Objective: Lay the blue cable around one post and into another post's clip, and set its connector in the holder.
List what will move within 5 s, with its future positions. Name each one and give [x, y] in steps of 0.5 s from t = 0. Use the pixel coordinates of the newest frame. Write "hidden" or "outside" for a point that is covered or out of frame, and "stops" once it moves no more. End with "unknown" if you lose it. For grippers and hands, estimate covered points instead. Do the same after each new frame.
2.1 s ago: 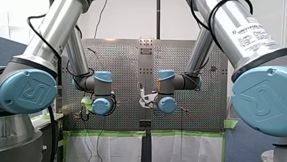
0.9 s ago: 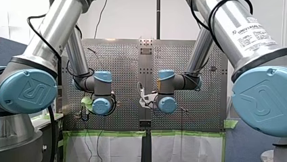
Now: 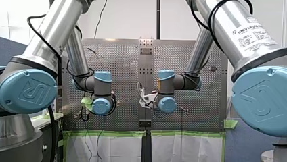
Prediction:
blue cable: [107, 115] [107, 115] [107, 115] [107, 117] [107, 123] [108, 125] [108, 121] [109, 114] [112, 103] [108, 94] [103, 86]
robot's left gripper: [113, 99] [113, 99] [113, 99] [113, 99] [112, 107] [114, 111] [112, 107] [111, 94] [115, 78] [115, 62] [109, 43]
robot's right gripper: [156, 96] [156, 96] [156, 96] [156, 96] [158, 103] [158, 105] [154, 90] [153, 69] [155, 52] stops

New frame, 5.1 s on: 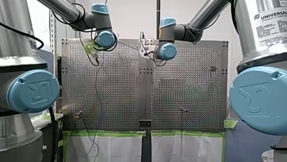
blue cable: [102, 84] [98, 78] [93, 76] [88, 74] [87, 74] [85, 75] [84, 76] [82, 77] stops
robot's left gripper: [107, 39] [100, 21] [97, 29] [92, 35] [88, 41] [81, 38] [74, 41] [77, 43] [77, 42] [77, 43] [78, 46]
robot's right gripper: [153, 54] [146, 54] [140, 45] [135, 35] [135, 34] [134, 31] [132, 29] [126, 36] [123, 37] [121, 36] [120, 39]

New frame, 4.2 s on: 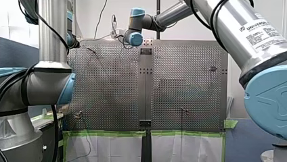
blue cable: [82, 77] [82, 78] [82, 79] [83, 80] [83, 80] [85, 80] [89, 80] [93, 80] [97, 81] [102, 83] [108, 85]
robot's left gripper: [77, 44] [78, 45] [78, 48] [80, 52] [83, 53] [84, 53] stops
robot's right gripper: [123, 34] [120, 36] [122, 39] [131, 35] [138, 44] [143, 46] [152, 58] [156, 73] [161, 80] [164, 97] [173, 119]

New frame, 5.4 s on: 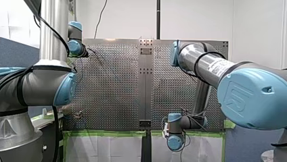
blue cable: [112, 87] [116, 86] [119, 84] [122, 83] [123, 83] stops
robot's right gripper: [182, 133] [192, 132] [200, 123] [209, 123] [219, 133] [214, 129] [209, 120] [208, 111] stops

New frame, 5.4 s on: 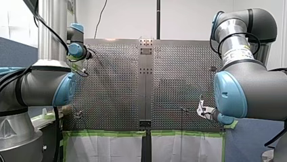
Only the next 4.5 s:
robot's left gripper: [89, 56] [88, 56] [88, 56] [87, 54] [83, 41] [81, 36] [84, 37] [85, 40] [85, 43] [86, 43]

